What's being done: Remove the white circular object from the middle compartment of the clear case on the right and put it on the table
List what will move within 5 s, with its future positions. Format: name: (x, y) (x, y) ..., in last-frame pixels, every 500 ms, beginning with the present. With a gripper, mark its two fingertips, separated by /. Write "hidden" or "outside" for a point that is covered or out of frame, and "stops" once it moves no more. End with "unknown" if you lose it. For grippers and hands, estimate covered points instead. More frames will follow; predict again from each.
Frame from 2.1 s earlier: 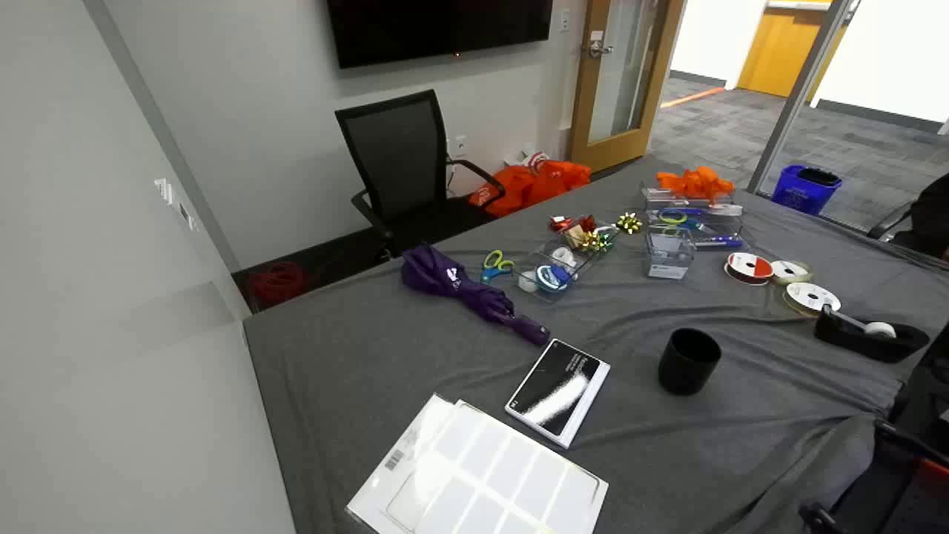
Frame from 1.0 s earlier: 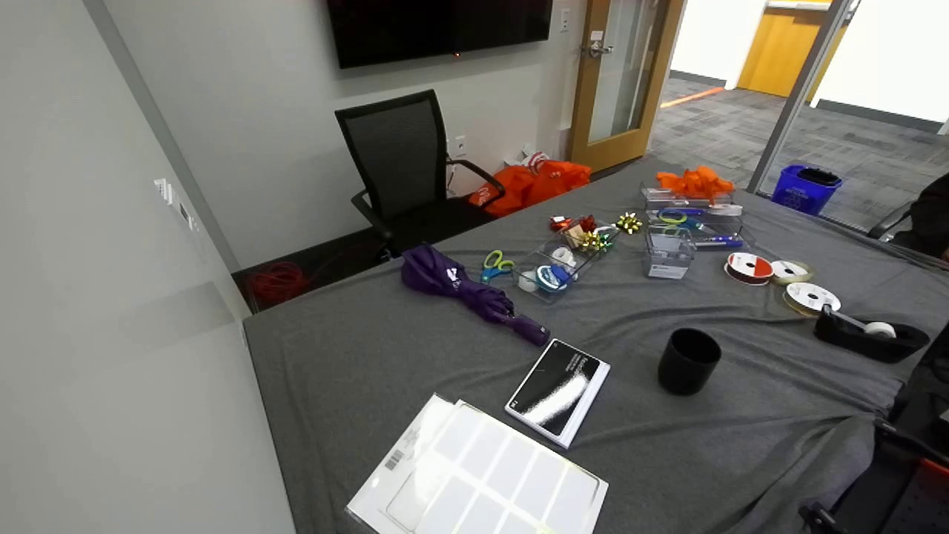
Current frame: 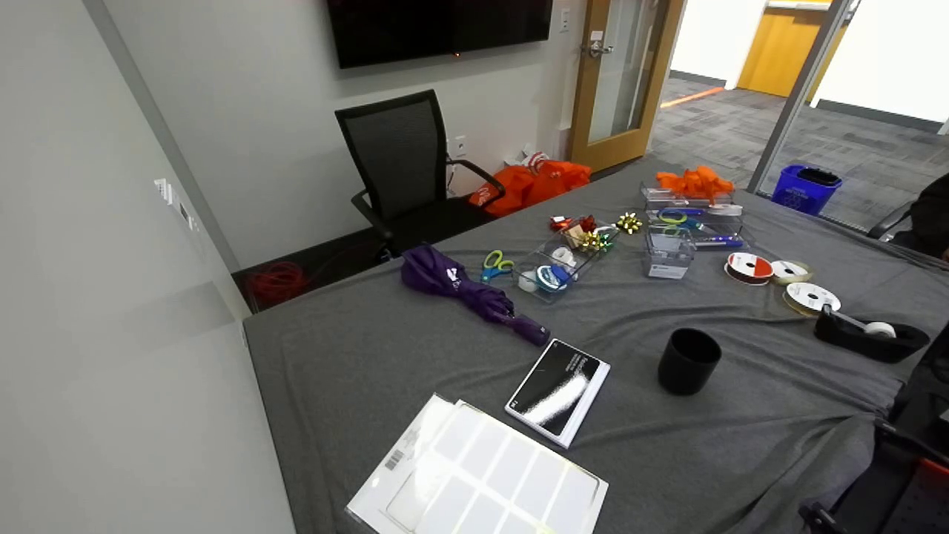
gripper: outside outside outside outside outside outside outside outside (917, 87)/(938, 111) (894, 79)/(915, 103) (862, 87)/(883, 112)

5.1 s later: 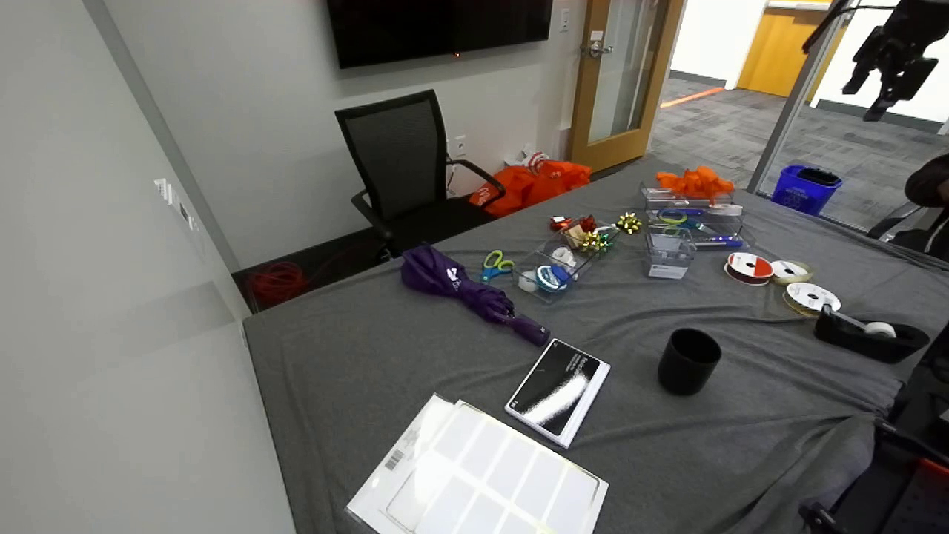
gripper: (852, 92)/(873, 116) (797, 121)/(819, 146) (750, 138)/(770, 165) (746, 115)/(764, 143) (744, 115)/(762, 143) (731, 144)/(745, 173) (712, 193)/(724, 220) (721, 193)/(729, 221) (726, 197)/(730, 214) (728, 198)/(730, 205) (727, 192)/(728, 199)

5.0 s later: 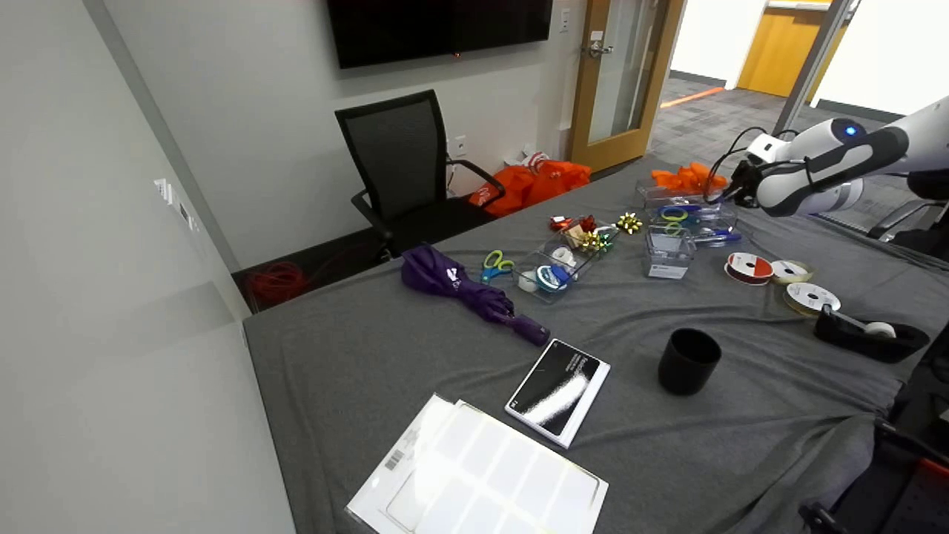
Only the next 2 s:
white circular tape roll: (716, 205) (712, 197) (707, 194) (692, 213) (669, 231)
gripper: (727, 192)/(728, 199) (725, 179)/(726, 186) (712, 191)/(715, 198) (701, 208)/(706, 215) (699, 221)/(705, 227)

